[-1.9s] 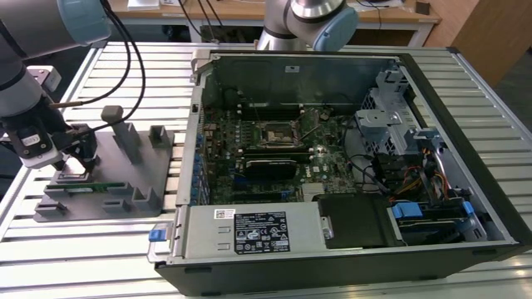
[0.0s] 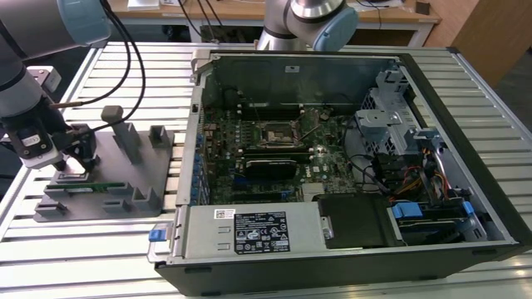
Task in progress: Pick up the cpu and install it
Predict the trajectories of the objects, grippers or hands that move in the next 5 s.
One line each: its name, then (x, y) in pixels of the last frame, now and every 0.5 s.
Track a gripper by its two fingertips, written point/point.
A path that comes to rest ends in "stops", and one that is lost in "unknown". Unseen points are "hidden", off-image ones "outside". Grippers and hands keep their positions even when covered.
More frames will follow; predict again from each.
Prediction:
silver square cpu: (76, 167) (76, 167) (76, 167) (76, 167) (76, 167) (75, 166) (73, 164) (68, 159) (65, 156) stops
gripper: (94, 179)/(72, 180) (94, 178)/(72, 179) (95, 179)/(72, 180) (96, 178)/(70, 180) (96, 178)/(70, 180) (94, 178)/(72, 179) (92, 176)/(69, 177) (89, 172)/(66, 173) (88, 171)/(64, 172) stops

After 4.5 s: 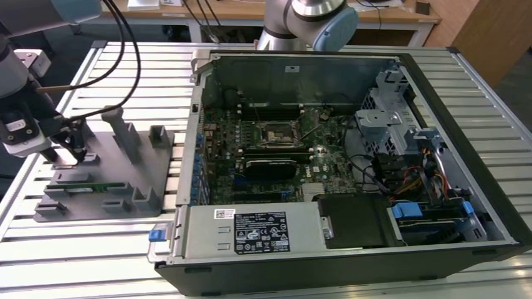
silver square cpu: (65, 156) (63, 154) (60, 151) (56, 146) (53, 141) (49, 137) (46, 134) (42, 129) (36, 124) (32, 119) (26, 111)
gripper: (87, 170)/(64, 171) (86, 168)/(62, 169) (83, 165)/(59, 166) (80, 160)/(55, 162) (76, 156)/(51, 157) (74, 153)/(49, 154) (71, 149)/(45, 150) (68, 144)/(41, 145) (64, 139)/(37, 140) (60, 134)/(32, 135) (56, 129)/(28, 130)

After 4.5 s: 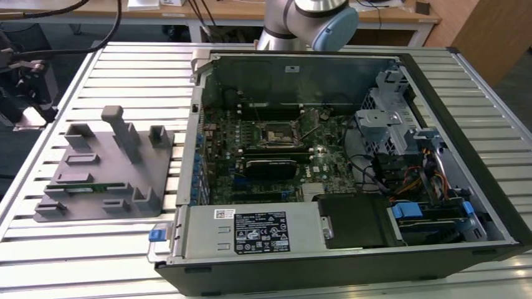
silver square cpu: (32, 119) (26, 111) (21, 104) (16, 97) (17, 92) (33, 93) (49, 93) (66, 93) (82, 93) (98, 93) (114, 92)
gripper: (60, 134)/(32, 135) (56, 129)/(28, 130) (51, 122)/(22, 123) (45, 115)/(15, 116) (48, 112)/(18, 112) (63, 111)/(33, 112) (78, 111)/(49, 111) (93, 110)/(64, 111) (108, 109)/(79, 110) (123, 109)/(94, 109) (138, 108)/(109, 109)

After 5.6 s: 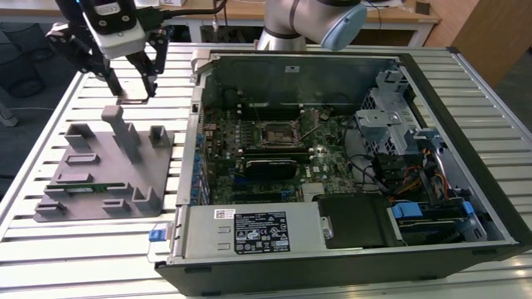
silver square cpu: (133, 92) (148, 92) (164, 92) (180, 91) (195, 91) (210, 91) (224, 91) (239, 90) (254, 90) (268, 90) (276, 88)
gripper: (155, 108)/(127, 108) (170, 107)/(142, 108) (184, 107)/(157, 107) (198, 106)/(171, 106) (213, 105)/(185, 106) (227, 105)/(200, 105) (241, 104)/(214, 104) (254, 103)/(228, 103) (268, 102)/(242, 103) (281, 101)/(255, 102) (288, 100)/(263, 100)

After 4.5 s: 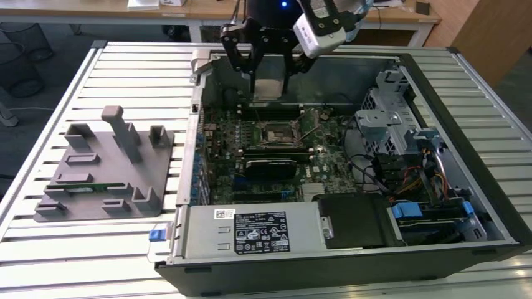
silver square cpu: (268, 90) (276, 88) (280, 85) (283, 82) (289, 81) (295, 81) (299, 81) stops
gripper: (281, 101)/(255, 102) (288, 100)/(263, 100) (291, 97)/(266, 97) (294, 93)/(269, 93) (299, 92)/(275, 92) (306, 92)/(282, 92) (309, 92)/(285, 92) (311, 92)/(286, 92) stops

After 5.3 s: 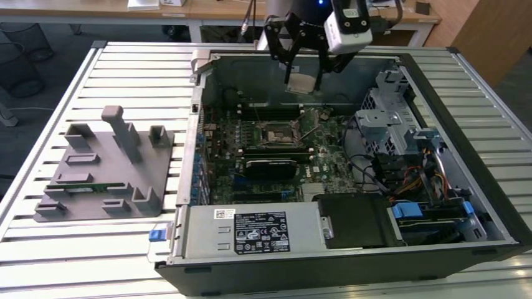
gripper: (312, 96)/(288, 92) (313, 97)/(289, 91) (313, 99)/(289, 92) (313, 100)/(290, 92) (313, 102)/(291, 92) (312, 103)/(292, 92) (312, 105)/(293, 93) (312, 106)/(294, 93) stops

